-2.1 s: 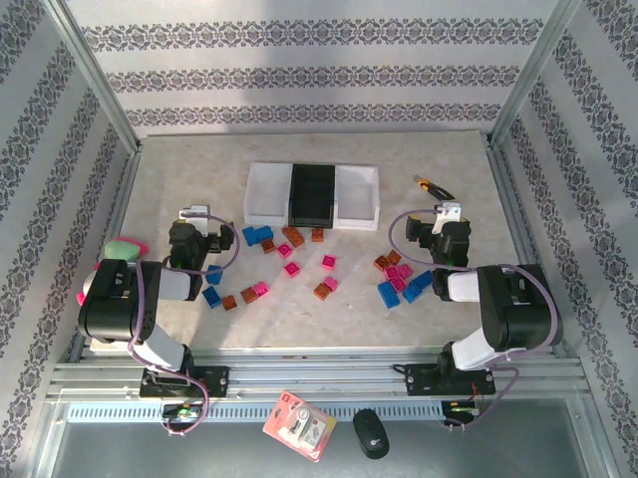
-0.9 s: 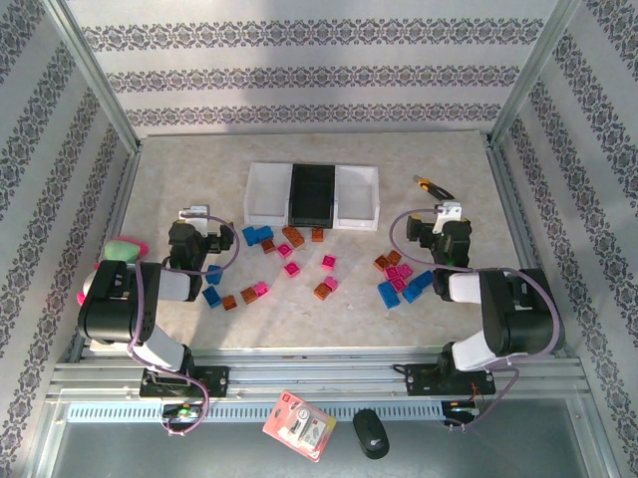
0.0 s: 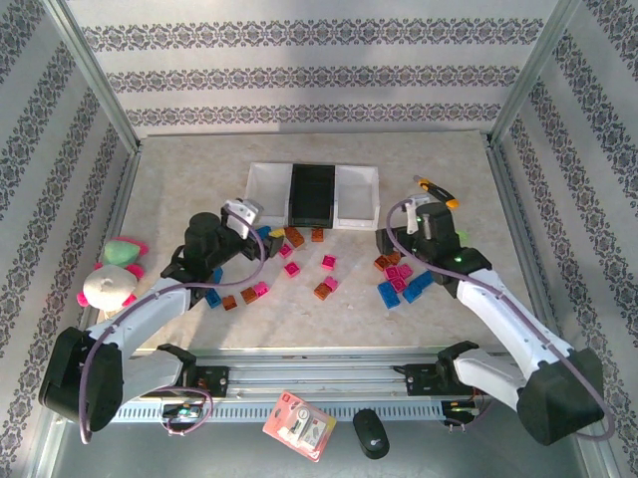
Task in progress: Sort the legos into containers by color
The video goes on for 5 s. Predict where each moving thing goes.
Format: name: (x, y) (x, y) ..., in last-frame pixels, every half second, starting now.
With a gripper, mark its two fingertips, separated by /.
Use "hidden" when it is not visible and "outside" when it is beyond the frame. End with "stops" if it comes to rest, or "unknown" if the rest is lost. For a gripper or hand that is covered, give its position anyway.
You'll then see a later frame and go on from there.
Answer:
orange lego brick: (381, 263) (381, 263) (381, 263) (381, 263) hidden hidden hidden (353, 202) hidden hidden hidden
robot's left gripper: (253, 208)/(282, 230) (286, 231)/(305, 261) (285, 235)/(304, 266) (285, 237)/(304, 268) (285, 238)/(303, 270) (284, 238)/(304, 268) (282, 233)/(305, 260) (269, 230)/(297, 252) (219, 233)/(255, 236) (200, 270)/(232, 269) (212, 273)/(220, 273)
robot's right gripper: (384, 232)/(420, 226) (367, 256)/(396, 248) (357, 258)/(382, 250) (363, 265)/(382, 259) (371, 268)/(382, 265) (361, 231)/(371, 229) (351, 190)/(359, 189) (344, 185)/(368, 183) (304, 221)/(330, 201) (286, 246)/(308, 220) (287, 247)/(310, 222)

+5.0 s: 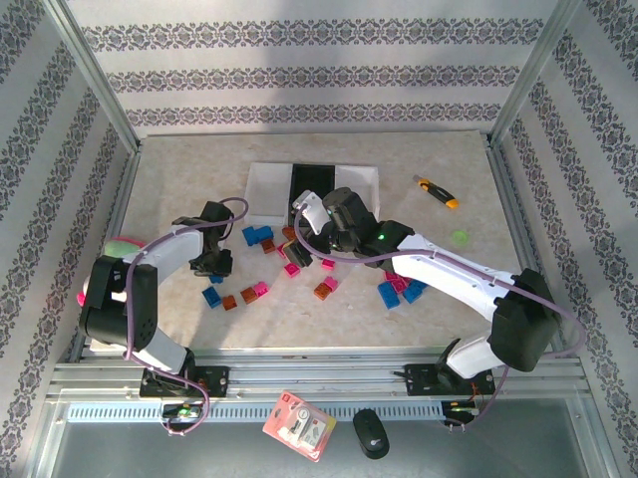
blue lego brick: (215, 274) hidden hidden hidden (270, 196) stops
pink lego brick: (328, 262) (328, 262) (328, 262) (328, 262) (328, 262) (328, 262) (328, 263) hidden (313, 207) hidden hidden
robot's left gripper: (212, 273)/(220, 273) (220, 230)/(228, 229) (252, 180)/(260, 180) (248, 176)/(275, 177) (255, 195)/(284, 215) (257, 234)/(279, 263) (259, 236)/(281, 266) (258, 238)/(282, 265) (255, 238)/(281, 262) (244, 244)/(276, 252) (203, 273)/(237, 260)
robot's right gripper: (287, 247)/(310, 222) (293, 244)/(319, 222) (301, 243)/(330, 222) (316, 235)/(347, 221) (317, 252)/(349, 247) (316, 258)/(338, 258) (323, 255)/(332, 255) (314, 199)/(324, 199) (305, 188)/(322, 185) (315, 190)/(346, 182) (298, 234)/(327, 214)

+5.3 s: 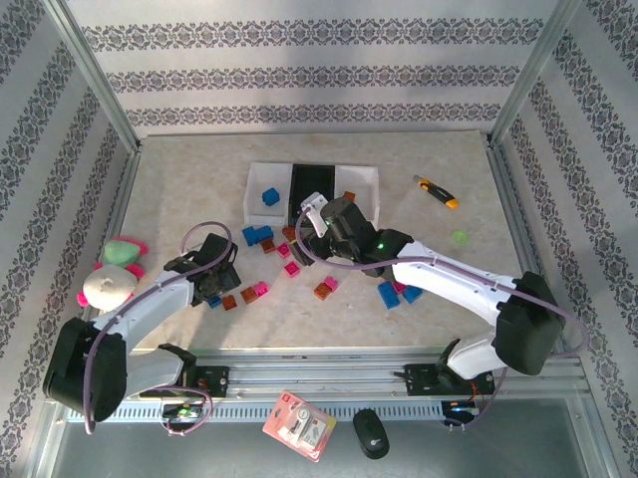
blue lego brick: (211, 297) (213, 297) (224, 245) hidden (277, 187) hidden (277, 187) stops
orange lego brick: hidden hidden hidden hidden (396, 264) (396, 264) (396, 264) (386, 248) (370, 221) (358, 199) hidden
robot's left gripper: (202, 291)/(228, 279) (209, 294)/(218, 290) (222, 225)/(231, 222) (257, 179)/(266, 177) (251, 178)/(283, 176) (301, 199)/(325, 226) (324, 222)/(339, 257) (323, 222)/(338, 258) (294, 231)/(320, 257) (269, 233)/(302, 249) (244, 255)/(278, 258)
robot's right gripper: (295, 242)/(323, 221) (296, 242)/(323, 220) (302, 231)/(333, 211) (312, 232)/(344, 214) (352, 224)/(387, 220) (381, 251)/(412, 253) (386, 260)/(404, 261) (391, 256)/(399, 257) (367, 189)/(375, 189) (350, 178)/(372, 177) (342, 201)/(372, 193)

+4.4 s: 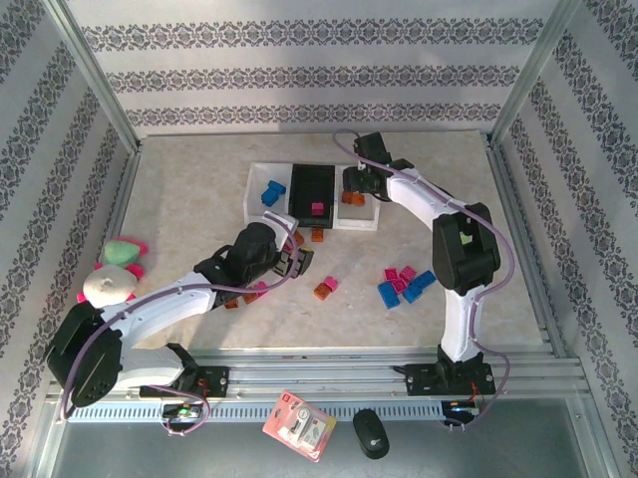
pink lego brick: (261, 288) (261, 288) (261, 289) (261, 290) hidden hidden hidden (313, 191) stops
robot's left gripper: (275, 232)/(307, 250) (247, 248)/(282, 252) (253, 279)/(275, 280) (257, 288)/(267, 290) (265, 260)/(275, 262) (299, 191)/(309, 193) (294, 183)/(321, 192) (297, 200)/(320, 226) (311, 218)/(328, 251) (311, 220)/(328, 253) (282, 233)/(306, 260)
robot's right gripper: (351, 181)/(369, 180) (344, 192)/(374, 185) (343, 207)/(373, 199) (341, 209)/(371, 202) (343, 206)/(373, 198) (354, 210)/(385, 203) (362, 219)/(394, 213) (372, 249)/(400, 248) (375, 273)/(396, 272) (380, 271)/(388, 270) (339, 208)/(347, 207)

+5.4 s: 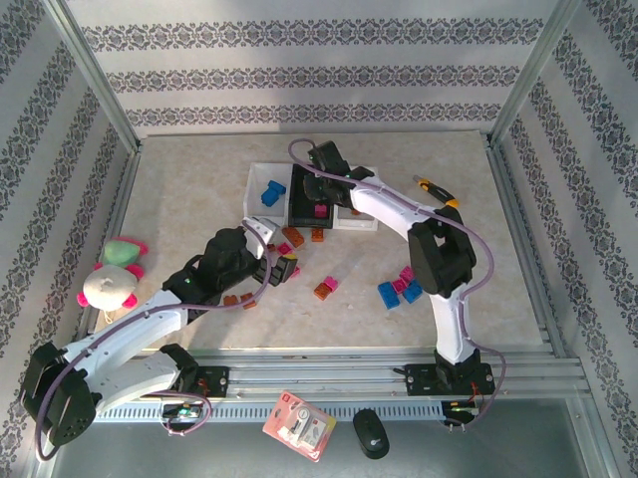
pink lego brick: (291, 269) (291, 269) (291, 269) (291, 269) hidden hidden hidden (303, 205) hidden hidden hidden
robot's left gripper: (262, 235)/(293, 256) (254, 235)/(289, 247) (265, 253)/(294, 249) (278, 270)/(300, 263) (285, 265)/(296, 262) (288, 200)/(300, 197) (295, 186)/(315, 185) (262, 181)/(299, 180) (257, 240)/(286, 261) (267, 242)/(289, 272) (269, 244)/(290, 275)
robot's right gripper: (313, 185)/(322, 184) (315, 186)/(340, 181) (344, 220)/(371, 215) (344, 221)/(372, 216) (344, 221)/(372, 216) (345, 220)/(373, 215) (350, 221)/(379, 217) (330, 238)/(357, 236) (311, 230)/(338, 232) (307, 233)/(326, 235) (314, 239)/(324, 240)

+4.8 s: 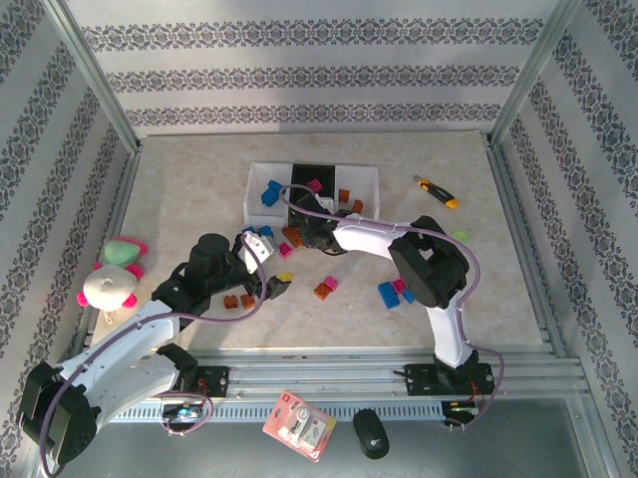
orange lego brick: (296, 240) (296, 240) (296, 240) (296, 240) (296, 241) (296, 241) (306, 250) (315, 259) stops
robot's left gripper: (269, 243)/(290, 274) (273, 244)/(293, 276) (281, 242)/(300, 273) (280, 239)/(300, 269) (264, 240)/(286, 273) (256, 249)/(278, 282) (256, 253)/(278, 285) (261, 251)/(283, 282) (268, 245)/(290, 274) stops
robot's right gripper: (312, 236)/(322, 236) (323, 244)/(334, 244) (352, 195)/(363, 197) (345, 184)/(366, 186) (292, 211)/(318, 207) (287, 233)/(308, 230) (287, 234)/(300, 233) (309, 248)/(319, 247) (326, 227)/(337, 227) (351, 188)/(362, 190) (350, 192)/(373, 193)

